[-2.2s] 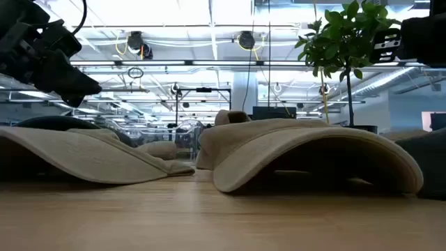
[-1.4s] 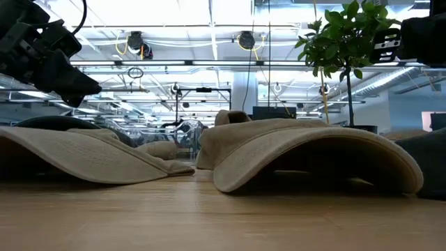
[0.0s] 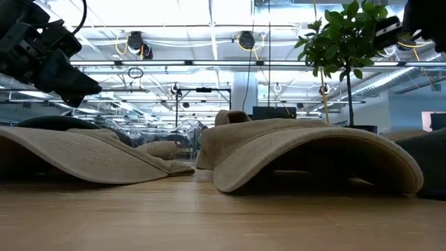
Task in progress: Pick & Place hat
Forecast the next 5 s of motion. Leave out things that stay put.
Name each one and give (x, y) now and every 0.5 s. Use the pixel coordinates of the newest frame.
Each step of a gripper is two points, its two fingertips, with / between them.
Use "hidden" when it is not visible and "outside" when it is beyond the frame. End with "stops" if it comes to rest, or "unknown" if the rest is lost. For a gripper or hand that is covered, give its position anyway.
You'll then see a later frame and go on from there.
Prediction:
robot's left gripper: (101, 91)/(97, 87) (101, 91)/(97, 87) (101, 91)/(97, 87) (101, 91)/(97, 87) (101, 91)/(97, 87) (101, 91)/(97, 87) (101, 91)/(97, 87) (101, 91)/(97, 87) (101, 91)/(97, 88) (102, 91)/(98, 88) (111, 60)/(107, 56)
robot's right gripper: outside outside outside (286, 17)/(286, 17) (314, 50)/(314, 50) (299, 73)/(299, 75) (279, 45)/(284, 67) (248, 36)/(260, 56) (211, 53)/(229, 72) (221, 75)/(244, 95) (210, 96)/(229, 117)

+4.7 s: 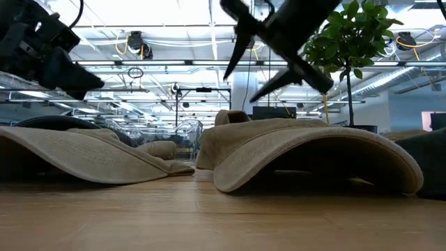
tan cap: (236, 139) (236, 140) (236, 141) (228, 126) (231, 60) (229, 52) (225, 62) (224, 74) (237, 97) (250, 119) (252, 127)
robot's left gripper: (105, 84)/(101, 81) (111, 60)/(107, 56) (110, 66)/(106, 61) (110, 66)/(106, 61) (112, 67)/(108, 63) (115, 70)/(113, 67) (118, 75)/(117, 72) (118, 77)/(117, 75) stops
robot's right gripper: (221, 85)/(244, 104) (219, 99)/(236, 116) (220, 115)/(236, 128) (217, 108)/(218, 109) (228, 23)/(228, 23) (229, 9)/(229, 9) (218, 20)/(218, 20) (231, 55)/(231, 55) (246, 75)/(246, 75) (255, 104)/(255, 104) (257, 114)/(256, 111)

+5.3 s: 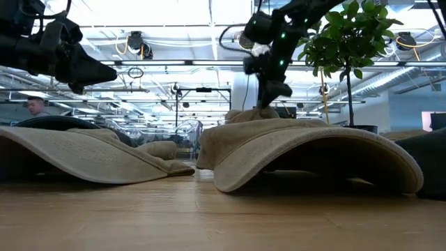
dark grey cap: (74, 142) (74, 142) (74, 142) (74, 142) (74, 142) (74, 142) (79, 142) (84, 143) (105, 138) (133, 96) (151, 59)
tan cap: (85, 155) (85, 155) (85, 155) (85, 155) (85, 155) (85, 155) (88, 156) (91, 156) (96, 157) stops
robot's left gripper: (118, 77)/(118, 74) (120, 71)/(119, 67) (120, 61)/(118, 56) (120, 68)/(119, 65) (130, 82)/(132, 76) (64, 92)/(90, 86) (17, 116)/(56, 113) (36, 168)/(75, 157) (79, 151)/(81, 150) (117, 77)/(118, 77) (143, 36)/(144, 35)
robot's right gripper: (262, 105)/(261, 99) (245, 54)/(247, 54) (241, 42)/(241, 42) (270, 65)/(270, 65) (314, 81)/(314, 81) (348, 91)/(348, 91) (349, 89)/(349, 89) (345, 89)/(345, 89) (345, 88)/(345, 88) (342, 88)/(342, 88) (336, 85)/(336, 85)

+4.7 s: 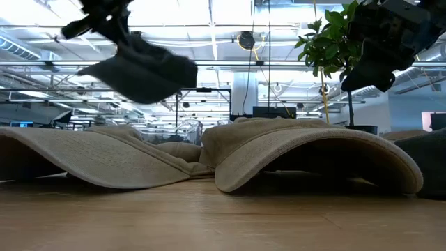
dark grey cap: (144, 71) (156, 63) (168, 102) (168, 122) (169, 127) (171, 134) stops
robot's left gripper: (133, 52)/(134, 51) (154, 45)/(155, 45) (157, 93)/(158, 93) (152, 113)/(153, 112) (153, 113)/(155, 112) (150, 108)/(160, 101) (163, 52)/(165, 50) (173, 39)/(173, 38) (172, 40)/(173, 40) (131, 64)/(131, 64) (120, 52)/(120, 52)
robot's right gripper: (339, 87)/(339, 87) (325, 76)/(325, 76) (316, 74)/(316, 74) (312, 80)/(312, 80) (309, 79)/(309, 79) (308, 79)/(308, 79) (309, 79)/(309, 79) (308, 78)/(308, 78) (307, 79)/(307, 79) (300, 39)/(300, 39) (311, 56)/(311, 56)

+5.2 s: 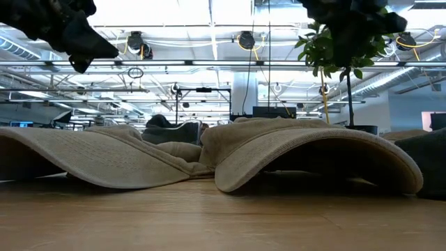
tan cap: (256, 135) (256, 135) (256, 135) (256, 135) hidden hidden (256, 135) (256, 135) (260, 132) (265, 129) (268, 129)
tan cap: (308, 155) (308, 155) (309, 155) (310, 155) (296, 145) (282, 135) (263, 84) (256, 72) (254, 100) (257, 120) (263, 123)
robot's left gripper: (118, 54)/(118, 53) (116, 63)/(116, 63) (120, 67)/(120, 66) (122, 68)/(122, 68) (122, 69)/(123, 68) (122, 69)/(122, 68) (124, 70)/(124, 69) (124, 70)/(124, 70) (126, 74)/(126, 74) stops
robot's right gripper: (337, 68)/(337, 68) (322, 99)/(331, 103) (310, 132)/(324, 140) (318, 147)/(322, 156) (314, 159)/(314, 161) (300, 91)/(300, 92) (289, 35)/(289, 35) (268, 32)/(268, 32) (261, 74)/(261, 74) (274, 99)/(274, 99) (285, 97)/(286, 97)

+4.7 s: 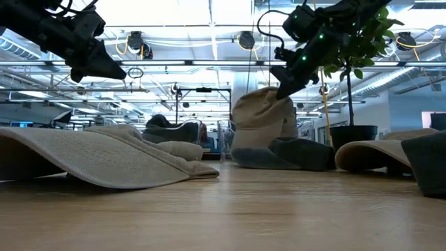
tan cap: (260, 123) (264, 123) (269, 124) stops
tan cap: (99, 158) (99, 158) (99, 158) (99, 158) (99, 158) (99, 158) (99, 158) (99, 158) (99, 158) (100, 157) (120, 138)
robot's left gripper: (127, 76)/(127, 76) (127, 76)/(127, 76) (127, 76)/(127, 76) (128, 74)/(128, 74) (135, 68)/(135, 68) (154, 52)/(154, 52) (142, 55)/(142, 54) (130, 72)/(130, 66) (109, 133)/(109, 122) (118, 166)/(113, 158) (127, 132)/(127, 131)
robot's right gripper: (278, 97)/(279, 97) (289, 102)/(291, 103) (293, 100)/(304, 101) (290, 69)/(296, 74) (292, 72)/(292, 73) (301, 74)/(301, 74) (305, 71)/(305, 71) (312, 73)/(312, 73) (314, 96)/(314, 96) (307, 91)/(307, 91) (290, 79)/(291, 79)

